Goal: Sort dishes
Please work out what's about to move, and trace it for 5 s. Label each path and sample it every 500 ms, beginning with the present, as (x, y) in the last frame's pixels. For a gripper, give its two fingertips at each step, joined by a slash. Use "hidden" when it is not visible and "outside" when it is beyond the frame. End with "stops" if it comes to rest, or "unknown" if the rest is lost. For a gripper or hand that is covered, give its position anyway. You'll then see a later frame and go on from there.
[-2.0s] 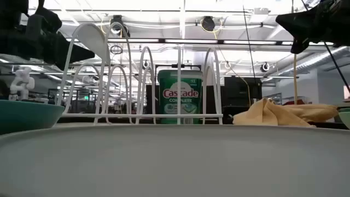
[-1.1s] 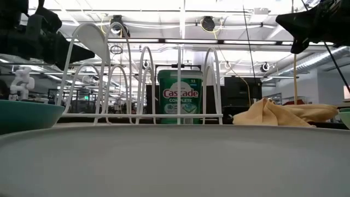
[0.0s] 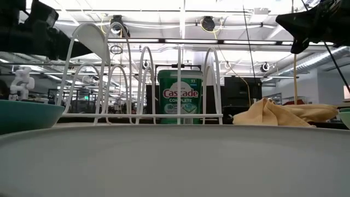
robot's left gripper: (92, 49)/(92, 49) outside outside outside outside (28, 40)/(13, 17) (9, 96)/outside outside (31, 61)/(22, 45) outside outside
robot's right gripper: (276, 18)/(276, 18) (276, 18)/(275, 19) (276, 18)/(275, 19) (276, 18)/(275, 19) (276, 18)/(275, 19) (276, 18)/(275, 19) (282, 5)/(282, 5) outside (286, 1)/(286, 1) (284, 3)/(284, 4) (286, 0)/(286, 0)

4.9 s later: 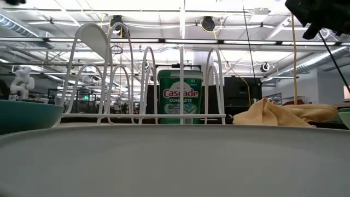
teal plate: (11, 117) (11, 117) (11, 117) (11, 117) (14, 107) (17, 104) (20, 121) (14, 103) (30, 1) hidden hidden
gray plate: (180, 164) (180, 164) (180, 164) (180, 164) (180, 164) (180, 164) (203, 163) stops
robot's left gripper: outside outside outside outside outside outside outside outside (15, 1)/(15, 1) outside outside
robot's right gripper: (285, 2)/(285, 2) outside outside outside outside outside outside outside/(287, 0) outside outside outside

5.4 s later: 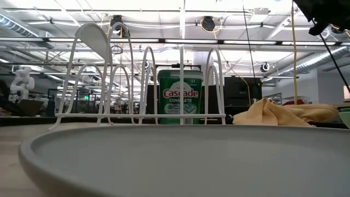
teal plate: hidden hidden (159, 0) (157, 0) (155, 0) (155, 0) (158, 0) (165, 0) (178, 3) (180, 7) (192, 3)

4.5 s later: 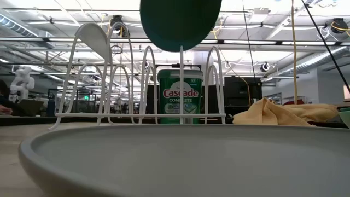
teal plate: (180, 7) (192, 3) (203, 0) (202, 0) (201, 2) (196, 13) (191, 24) (190, 32) (192, 48) (201, 62) (205, 71)
gray plate: (203, 163) (203, 163) (203, 163) (203, 163) (203, 163) (203, 163) (203, 163) (200, 164) (199, 164) (194, 164) (190, 164)
robot's right gripper: outside outside outside outside outside outside (184, 1)/(183, 1) (182, 14)/(180, 15) (182, 18)/(177, 19) (188, 4)/(178, 6) outside

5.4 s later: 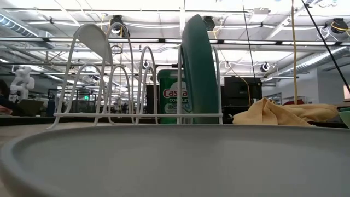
dark green plate: (349, 112) (349, 112) (349, 112) (349, 112) (349, 112) (349, 112) (349, 112) (349, 108) (349, 90) (338, 70) (332, 64)
robot's right gripper: outside outside outside outside outside/(349, 30) outside outside outside outside (318, 44)/(318, 44) (319, 43)/(319, 43)

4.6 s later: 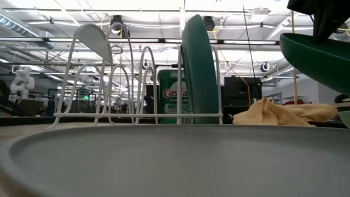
dark green plate: (335, 66) (331, 64) (327, 62) (323, 60) (308, 41) (284, 5) hidden hidden (182, 0) stops
robot's left gripper: outside (242, 2)/outside (251, 11)/outside (248, 16)/(258, 0) (244, 20)/(254, 8) (250, 9)/(250, 9) outside outside outside outside outside
robot's right gripper: (318, 43)/(318, 43) (318, 43)/(318, 43) (312, 43)/(312, 43) (294, 20)/(294, 20) (293, 7)/(292, 7) outside outside outside outside outside outside

